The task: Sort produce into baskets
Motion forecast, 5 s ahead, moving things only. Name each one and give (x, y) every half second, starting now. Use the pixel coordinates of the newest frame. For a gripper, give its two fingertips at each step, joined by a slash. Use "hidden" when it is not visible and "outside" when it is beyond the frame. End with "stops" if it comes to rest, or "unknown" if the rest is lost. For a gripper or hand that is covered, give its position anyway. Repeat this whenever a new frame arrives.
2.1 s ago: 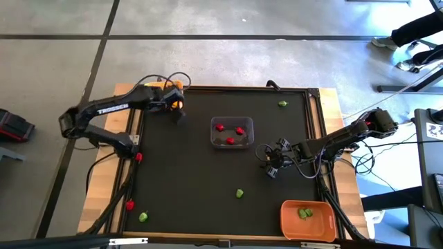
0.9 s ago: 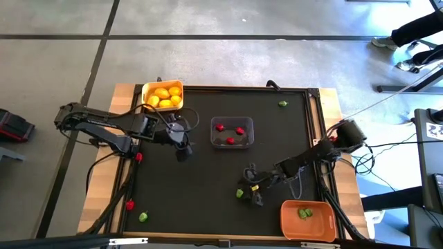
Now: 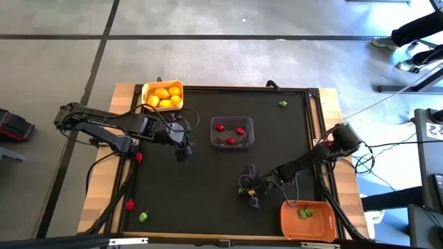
green pepper: (241, 192) (259, 194) hidden hidden hidden (295, 225) stops
left gripper: (192, 144)/(191, 133) (193, 144)/(192, 133) (194, 143)/(192, 133) (194, 143)/(192, 132) (195, 142)/(192, 132) (195, 142)/(192, 132) (183, 159)/(185, 147) (158, 165)/(162, 152) (147, 165)/(150, 152) (142, 164)/(144, 151) (140, 163)/(141, 151)
right gripper: (242, 196)/(239, 189) (260, 197)/(258, 190) (274, 206)/(271, 199) (288, 214)/(285, 207) (297, 220)/(294, 212) (287, 215)/(287, 203) (266, 187)/(269, 175) (256, 174)/(261, 163) (252, 171)/(258, 162) stops

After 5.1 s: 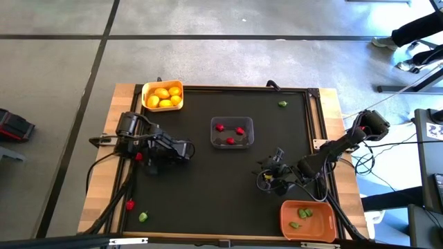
red pepper: (138, 157) hidden hidden hidden hidden (163, 166) hidden hidden hidden hidden (219, 142)
left gripper: (139, 163)/(141, 151) (144, 162)/(145, 153) (149, 161)/(150, 154) (153, 162)/(155, 156) (157, 165)/(159, 159) (161, 168)/(164, 162) (167, 166)/(170, 160) (182, 160)/(185, 153) (205, 151)/(207, 145) (217, 145)/(219, 137) (216, 151)/(218, 140)

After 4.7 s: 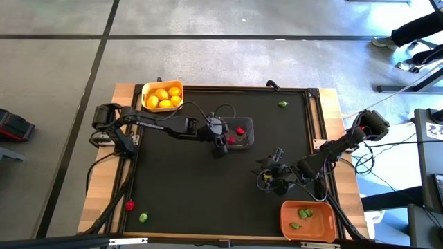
green pepper: (143, 217) (143, 217) (143, 217) (143, 217) hidden hidden hidden hidden hidden (209, 178) (218, 171)
left gripper: (219, 144)/(221, 135) (213, 156)/(216, 144) (185, 185)/(192, 175) (156, 205)/(165, 199) (141, 214)/(153, 208) (138, 219)/(150, 214) (140, 219)/(147, 215) (152, 211)/(158, 207) (173, 199)/(178, 194) (202, 185)/(205, 178) (218, 175)/(219, 168)
right gripper: (251, 171)/(256, 161) (251, 171)/(256, 161) (251, 171)/(256, 161) (251, 171)/(256, 161) (252, 171)/(257, 161) (252, 171)/(257, 161) (252, 171)/(257, 161) (251, 173)/(255, 163) (246, 181)/(250, 168) (238, 184)/(241, 166) (226, 180)/(228, 163)

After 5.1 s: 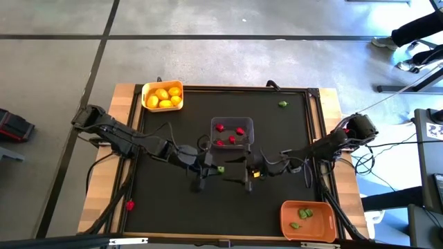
green pepper: (220, 169) (221, 168) (222, 167) (224, 166) (224, 166) (226, 169) (242, 182) (272, 202) (293, 216) hidden hidden
left gripper: (220, 173)/(221, 167) (221, 172)/(222, 166) (222, 171)/(223, 164) (223, 169)/(224, 163) (222, 170)/(224, 163) (217, 176)/(219, 163) (210, 180)/(211, 168) (209, 178)/(210, 167) stops
right gripper: (223, 179)/(225, 162) (223, 177)/(225, 162) (223, 175)/(224, 163) (223, 172)/(224, 163) (223, 171)/(224, 165) (225, 173)/(226, 167) (242, 185)/(241, 179) (273, 205)/(270, 199) (296, 219)/(292, 214) (298, 220)/(293, 214) (296, 217)/(289, 209)

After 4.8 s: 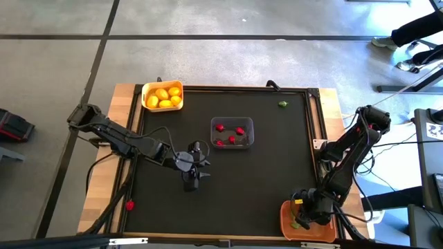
right gripper: (298, 221)/(291, 212) (294, 210)/(285, 203) (286, 179)/(282, 171) (277, 149)/(278, 138) (278, 129)/(280, 116) (279, 114)/(282, 102) (279, 110)/(283, 99) (280, 108)/(284, 100) (281, 109)/(284, 103) (282, 113)/(284, 107) (282, 125)/(284, 119)

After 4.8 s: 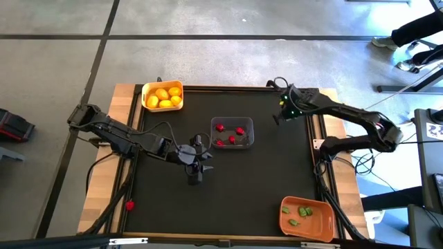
left gripper: (213, 167)/(213, 156) (213, 167)/(213, 156) (213, 167)/(213, 156) (213, 167)/(213, 156) (213, 167)/(213, 156) (212, 169)/(212, 158) (210, 174)/(210, 163) (178, 193)/(184, 183) (147, 204)/(157, 196) (134, 209)/(142, 200) (129, 211)/(136, 201)
right gripper: (282, 116)/(284, 109) (283, 139)/(284, 132) (284, 162)/(283, 156) (289, 187)/(287, 181) (298, 214)/(295, 209) (295, 218)/(294, 210) (287, 216)/(291, 202) (271, 187)/(273, 173) (260, 168)/(267, 153) stops

